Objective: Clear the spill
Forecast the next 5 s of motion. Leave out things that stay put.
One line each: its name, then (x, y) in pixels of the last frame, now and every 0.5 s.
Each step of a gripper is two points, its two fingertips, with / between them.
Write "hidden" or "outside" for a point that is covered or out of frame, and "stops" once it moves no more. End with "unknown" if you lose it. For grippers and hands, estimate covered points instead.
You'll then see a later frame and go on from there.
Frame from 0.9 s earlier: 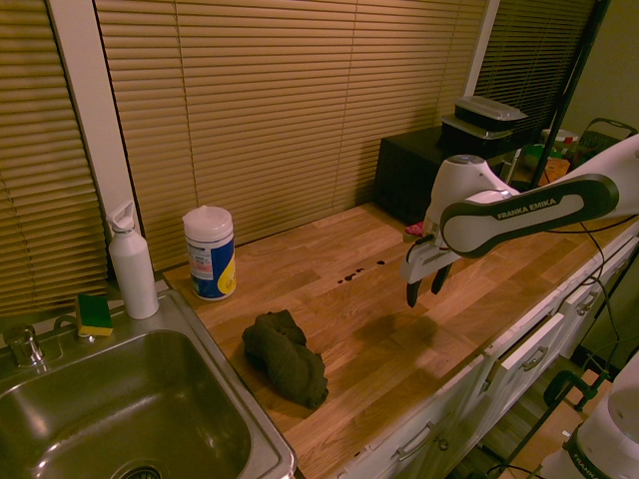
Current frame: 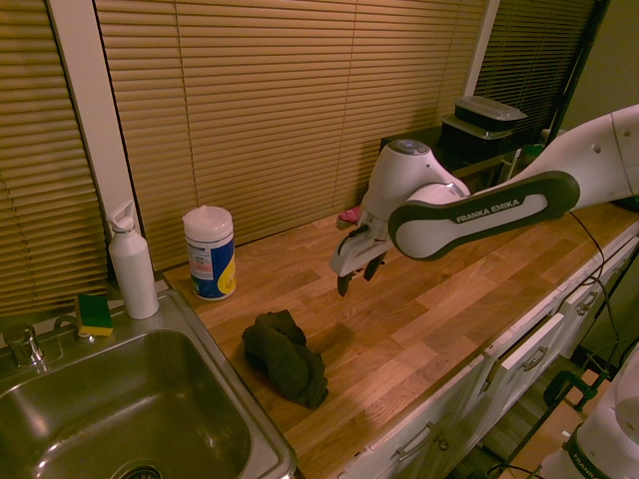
dark green cloth: (286, 358) (286, 358) (286, 358) (286, 358) (286, 358) (286, 357) (296, 343) (314, 325) (334, 307) (353, 290) (368, 279)
gripper: (371, 276)/(347, 290) (316, 289)/(290, 306) (287, 307)/(259, 327) (283, 321)/(255, 343) (282, 324)/(254, 345) (278, 327)/(263, 338) (288, 311)/(282, 316) (307, 290)/(302, 294) (331, 280)/(326, 283) (356, 267)/(351, 269) (376, 257)/(371, 258)

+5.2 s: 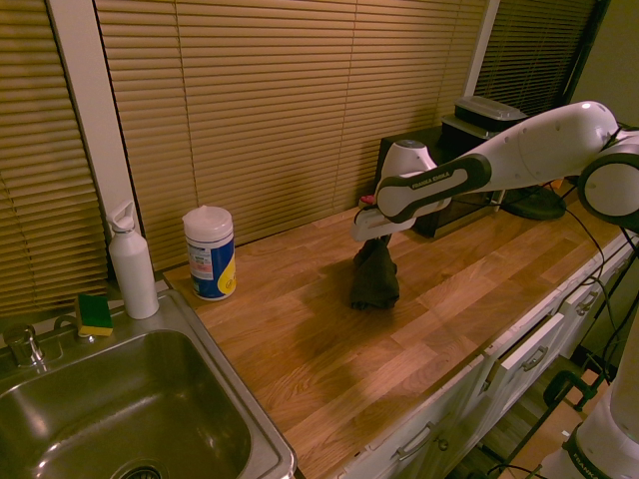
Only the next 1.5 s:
dark green cloth: (374, 275) (350, 294) (325, 313) (303, 330)
gripper: (376, 257)/(371, 258) (345, 273)/(340, 275) (309, 298)/(304, 302) (278, 318)/(272, 322)

